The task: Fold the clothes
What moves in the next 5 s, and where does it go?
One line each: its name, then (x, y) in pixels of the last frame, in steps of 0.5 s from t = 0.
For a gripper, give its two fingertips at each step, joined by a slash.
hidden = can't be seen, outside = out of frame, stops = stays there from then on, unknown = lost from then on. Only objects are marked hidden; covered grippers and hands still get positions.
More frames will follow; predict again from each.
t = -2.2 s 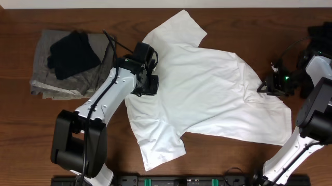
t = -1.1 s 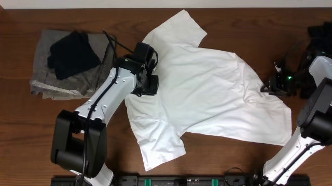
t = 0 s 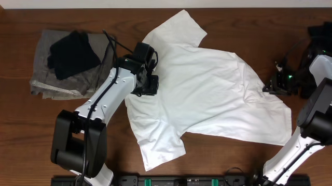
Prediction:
white t-shirt: (199, 94) (199, 94) (199, 94) (199, 94) (200, 93) (204, 91) (211, 89) (213, 88) stops
robot's left gripper: (146, 89)/(153, 90) (146, 89)/(154, 90) (146, 89)/(153, 90) (146, 89)/(154, 90) (146, 89)/(154, 90) (146, 89)/(154, 89) (147, 88)/(154, 89) (153, 70)/(157, 71) (165, 10)/(165, 10) (174, 14)/(174, 14) (176, 21)/(176, 21)
robot's right gripper: (264, 90)/(269, 93) (264, 91)/(269, 93) (261, 91)/(265, 92) (263, 92)/(263, 92) (271, 78)/(271, 78) (290, 55)/(290, 55) (302, 32)/(303, 32) (285, 37)/(309, 40) (300, 24)/(328, 29) stops

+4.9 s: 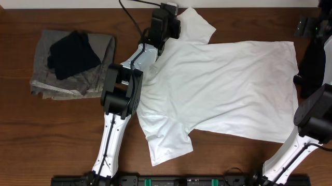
white t-shirt: (213, 88) (213, 88) (213, 87) (213, 87) (210, 86) (208, 84) (203, 81) (198, 78) stops
robot's left gripper: (176, 18)/(176, 18) (164, 25)/(165, 25) (156, 25)/(157, 25) (134, 23)/(135, 23) (167, 16)/(167, 16) (169, 30)/(170, 30) (152, 27)/(152, 27) (146, 22)/(148, 22) (127, 28)/(128, 28) (124, 68)/(125, 68) (124, 82)/(125, 82)

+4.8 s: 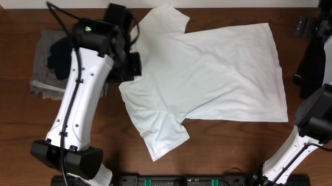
robot's left gripper: (130, 78)/(130, 78) (116, 89)/(117, 89) (126, 99)/(127, 98) (132, 99)/(136, 98) (130, 90)/(137, 89) (129, 89)/(135, 88) (128, 89)/(135, 88) (129, 87)/(135, 86) (128, 93)/(135, 92) (127, 98)/(134, 97) (135, 132)/(141, 131)
robot's right gripper: (300, 25)/(328, 30) (300, 25)/(328, 30) (300, 25)/(328, 30) (288, 34)/(313, 41) (288, 79)/(296, 84) (287, 98)/(298, 105) (284, 114)/(295, 127) (280, 114)/(289, 125) (281, 116)/(287, 122) (289, 122)/(289, 122) (291, 121)/(291, 121)

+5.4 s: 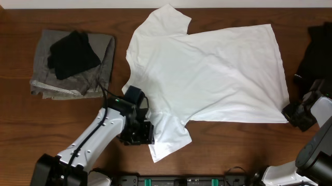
white t-shirt: (201, 79) (201, 79) (201, 79) (201, 79) (201, 79) (201, 78) (202, 73) (203, 66) (203, 62) (202, 61) (201, 59)
robot's left gripper: (141, 143)/(154, 143) (142, 142)/(155, 142) (143, 140)/(159, 137) (143, 143)/(158, 140) (150, 144)/(150, 144) (149, 138)/(150, 137) (145, 111)/(146, 111) (140, 89)/(140, 89) (138, 75)/(138, 75) (135, 68)/(135, 68) (134, 59)/(134, 59)
robot's right gripper: (291, 120)/(291, 121) (290, 120)/(291, 120) (290, 119)/(291, 121) (288, 119)/(289, 119) (289, 119)/(289, 119) (294, 114)/(294, 114) (294, 97)/(294, 97) (293, 83)/(293, 83) (290, 70)/(290, 70) (283, 61)/(283, 61) (283, 59)/(283, 59)

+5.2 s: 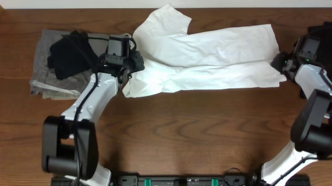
white t-shirt: (201, 59) (201, 59) (201, 59) (201, 59) (202, 63) (204, 67) (205, 69) stops
robot's left gripper: (136, 58)/(137, 58) (137, 52)/(142, 52) (131, 56)/(137, 55) (136, 79)/(142, 78) (132, 84)/(138, 83) (132, 89)/(136, 88) (131, 93)/(133, 92) (124, 64)/(129, 63) (100, 59)/(101, 59) (88, 61)/(89, 61) (107, 66)/(108, 65)
robot's right gripper: (278, 63)/(278, 63) (274, 53)/(278, 56) (273, 62)/(278, 65) (272, 72)/(272, 72) (270, 83)/(270, 83) (277, 98)/(277, 98) (277, 101)/(277, 101) (258, 74)/(258, 74) (193, 80)/(193, 80) (189, 90)/(189, 90) (187, 95)/(187, 95)

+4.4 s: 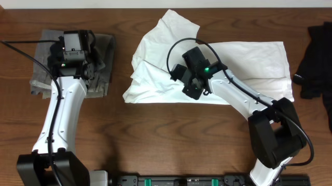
robot's left gripper: (88, 61)/(89, 60) (103, 64)/(104, 64) (130, 70)/(130, 70) (138, 71)/(139, 71) (146, 77)/(147, 77) (147, 78)/(147, 78) (147, 78)/(147, 78) (148, 80)/(149, 80) (155, 82)/(156, 82) stops
robot's right gripper: (189, 88)/(189, 88) (187, 96)/(187, 96) (188, 94)/(188, 94) (189, 93)/(189, 93) (188, 89)/(188, 89) (183, 89)/(183, 89) (183, 88)/(183, 88) (183, 88)/(183, 88) (183, 86)/(183, 86) (183, 80)/(183, 80) (185, 84)/(189, 79)

